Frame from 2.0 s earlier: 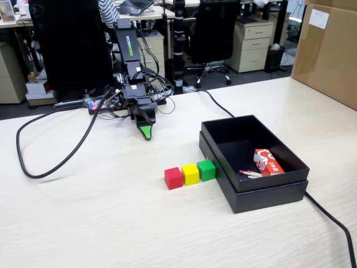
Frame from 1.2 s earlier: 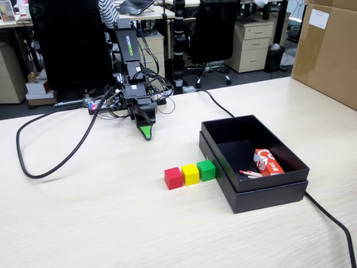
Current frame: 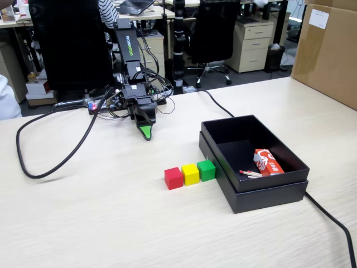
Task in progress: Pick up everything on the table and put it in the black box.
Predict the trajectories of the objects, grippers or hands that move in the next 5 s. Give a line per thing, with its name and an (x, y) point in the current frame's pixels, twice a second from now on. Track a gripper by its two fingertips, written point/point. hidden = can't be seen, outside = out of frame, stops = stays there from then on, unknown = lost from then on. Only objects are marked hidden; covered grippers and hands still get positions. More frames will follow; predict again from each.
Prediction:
green cube: (206, 170) (206, 170) (206, 170) (206, 170) (205, 169) (207, 149) (227, 104) (240, 145) (239, 148) (239, 150) (238, 152)
black robot gripper: (148, 140)/(152, 125) (157, 132)/(160, 123) (185, 143)/(195, 143) (200, 165)/(210, 168) (202, 173)/(207, 177) (204, 156)/(208, 160) (223, 114)/(231, 111) (236, 155)/(246, 154) (217, 157)/(228, 161) (198, 158)/(210, 167) (185, 162)/(199, 175)

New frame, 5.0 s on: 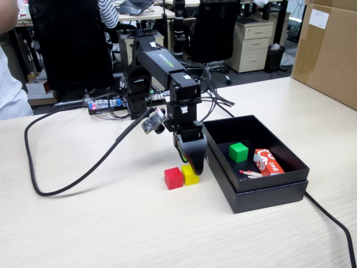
yellow cube: (190, 174) (190, 174) (189, 173) (221, 120) (233, 112) (231, 133) (229, 154) (229, 159) stops
red cube: (173, 178) (173, 178) (173, 178) (173, 178) (173, 178) (173, 178) (173, 178) (173, 178) (173, 178) (173, 178) (177, 170)
black robot gripper: (185, 162)/(199, 175) (187, 175)/(199, 186) (187, 175)/(191, 183) (217, 127)/(230, 128) (228, 114)/(245, 112) (226, 125)/(245, 123) (225, 135)/(244, 135) (193, 133)/(209, 132) (170, 160)/(179, 169) (167, 177)/(174, 191) (173, 172)/(179, 183)

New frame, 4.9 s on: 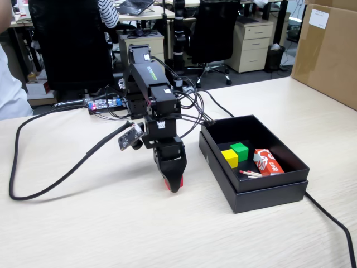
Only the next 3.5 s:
red cube: (173, 178) (194, 137) (213, 146) (232, 156) (243, 162) stops
black robot gripper: (170, 179)/(175, 192) (188, 145)/(195, 147) (203, 135)/(216, 135) (218, 126)/(237, 122) (207, 114)/(224, 106) (162, 111)/(168, 102) (146, 131)/(150, 120) (146, 139)/(149, 126)

